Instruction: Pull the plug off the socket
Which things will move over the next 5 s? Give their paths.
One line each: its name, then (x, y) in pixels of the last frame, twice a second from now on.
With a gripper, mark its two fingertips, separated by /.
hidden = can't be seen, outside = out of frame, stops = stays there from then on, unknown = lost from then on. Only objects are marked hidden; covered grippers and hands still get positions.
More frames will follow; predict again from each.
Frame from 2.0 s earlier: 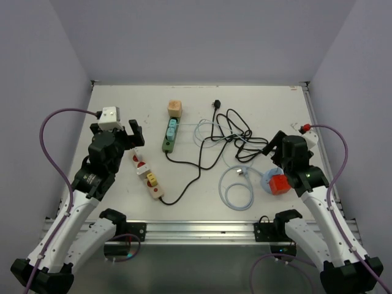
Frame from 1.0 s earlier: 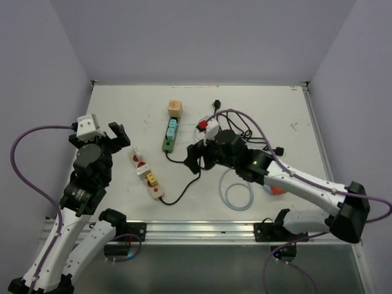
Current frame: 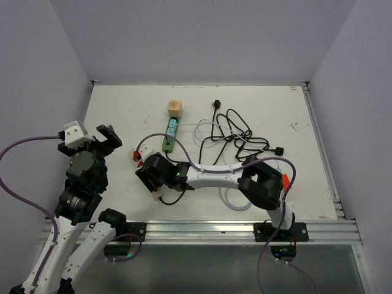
beige power strip with red sockets: (146, 175) (147, 175) (159, 174) (183, 175) (190, 176) stops
robot's left gripper: (85, 136)/(110, 125) (85, 136)/(110, 125) (91, 134)/(115, 125) (114, 134)/(137, 129) (150, 159)/(166, 159) (164, 165)/(173, 166) (175, 164)/(177, 164) (180, 161)/(180, 161) (184, 164)/(184, 164) stops
robot's right gripper: (147, 182)/(158, 171) (149, 179)/(155, 174) (164, 178)/(169, 174) (191, 174)/(196, 171) (197, 179)/(202, 176) stops

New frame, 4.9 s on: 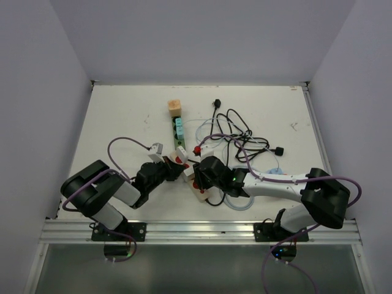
beige power strip with red sockets: (190, 176) (192, 176) (193, 176) (194, 176) (196, 177) (197, 178) (199, 178) stops
white plug: (190, 173) (191, 174) (194, 173) (197, 172) (197, 174) (198, 174) (201, 174) (201, 174) (203, 173) hidden (205, 173)
robot's left gripper: (185, 166)/(185, 166) (189, 165)/(189, 165) (192, 165)/(192, 165) (192, 164)/(192, 164) (193, 165)/(193, 165) (195, 166)/(195, 166) (196, 166)/(196, 166) (198, 167)/(198, 167) stops
robot's right gripper: (195, 181)/(200, 178) (196, 181)/(201, 178) (199, 180)/(204, 178) (201, 180)/(205, 178) (201, 181)/(206, 179) (202, 184)/(207, 181) (205, 182)/(209, 180) (204, 184)/(210, 182) (206, 183)/(211, 182) stops

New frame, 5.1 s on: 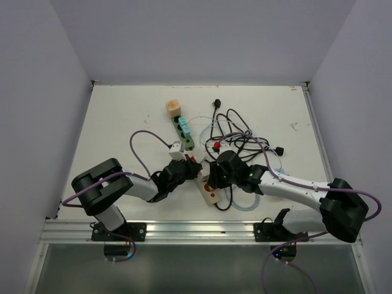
yellow plug: (211, 184) hidden (214, 185) hidden (217, 184) hidden (214, 183) (206, 181) (216, 168) (235, 159) (238, 163)
robot's right gripper: (208, 183)/(213, 182) (207, 185)/(212, 183) (211, 184)/(216, 182) (208, 186)/(213, 183) (213, 183)/(218, 182) (210, 186)/(216, 183) (214, 183)/(219, 182) (200, 180)/(205, 178) (212, 166)/(217, 165) (237, 153)/(243, 153) (238, 147)/(247, 148)

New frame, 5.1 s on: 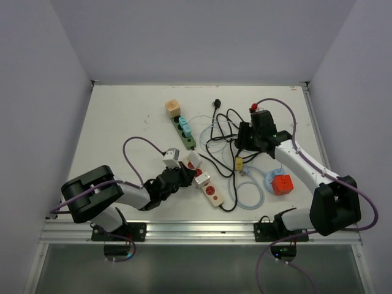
robot's left gripper: (195, 172)/(195, 172) (195, 172)/(195, 172) (196, 171)/(196, 171) (196, 171)/(196, 171) (196, 170)/(196, 170) (198, 169)/(198, 169) (199, 169)/(199, 169) (201, 169)/(201, 169) stops
robot's right gripper: (236, 144)/(247, 145) (215, 152)/(230, 147) (201, 175)/(216, 164) (198, 182)/(212, 172) (199, 182)/(209, 174) (201, 179)/(211, 173) (200, 181)/(210, 174) (202, 181)/(213, 174) (205, 178)/(216, 174) (204, 181)/(215, 175) (203, 182)/(214, 176)

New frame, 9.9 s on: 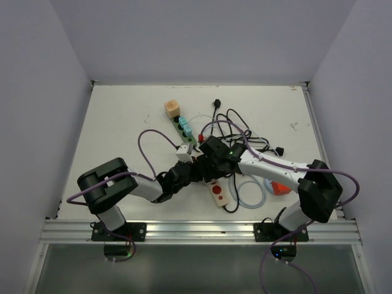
white plug: hidden hidden hidden hidden hidden hidden hidden hidden hidden (238, 149) (250, 154)
robot's right gripper: (205, 180)/(216, 175) (205, 179)/(217, 174) (205, 179)/(217, 174) (205, 179)/(217, 174) (206, 178)/(217, 174) (207, 177)/(218, 173) (204, 179)/(216, 174) (206, 178)/(218, 174) (203, 167)/(215, 164) (231, 148)/(243, 149) (250, 150)/(261, 153)

